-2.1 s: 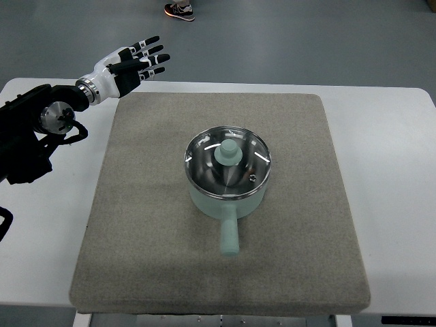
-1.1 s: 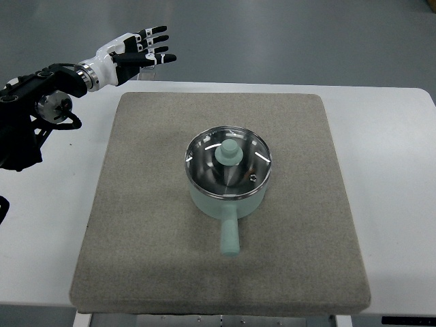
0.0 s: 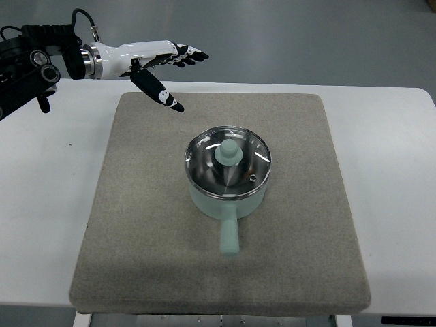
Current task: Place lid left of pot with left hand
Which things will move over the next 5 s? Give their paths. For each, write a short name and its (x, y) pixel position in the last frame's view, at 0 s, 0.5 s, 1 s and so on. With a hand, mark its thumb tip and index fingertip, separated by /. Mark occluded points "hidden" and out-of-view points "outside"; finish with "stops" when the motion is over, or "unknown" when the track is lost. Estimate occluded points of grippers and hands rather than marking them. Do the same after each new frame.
black and white robot hand: (183, 111)/(208, 57) (198, 130)/(246, 80) (212, 156)/(272, 117) (210, 154)/(272, 124) (205, 153)/(267, 128) (208, 157)/(271, 133) (207, 166)/(270, 144) (212, 162)/(260, 147) (217, 158)/(249, 151) (220, 156)/(241, 153) (221, 156)/(238, 154)

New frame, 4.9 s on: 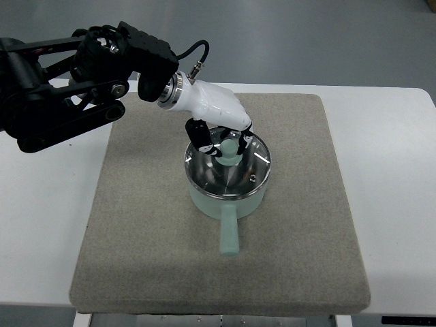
glass lid with mint green knob: (228, 162) (227, 162) (211, 145) (195, 128) (178, 112) (145, 119) (146, 141) (148, 147) stops
black and white robot hand: (221, 156)/(238, 154) (221, 155)/(237, 154) (205, 138)/(222, 135) (189, 121)/(206, 117) (173, 104)/(190, 99) (139, 113)/(153, 106) (140, 136)/(153, 129) (138, 144)/(166, 124) (145, 131)/(172, 88) (147, 91)/(152, 45) (128, 49)/(125, 14)

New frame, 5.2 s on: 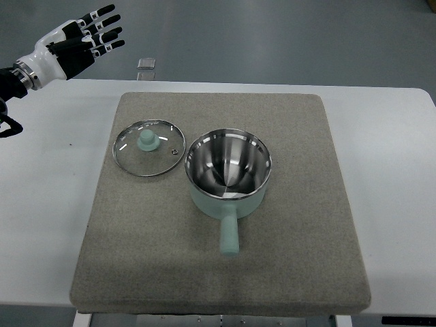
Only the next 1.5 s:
black and white robot hand: (118, 35)/(114, 6) (117, 37)/(116, 22) (126, 44)/(124, 30) (125, 42)/(124, 28)

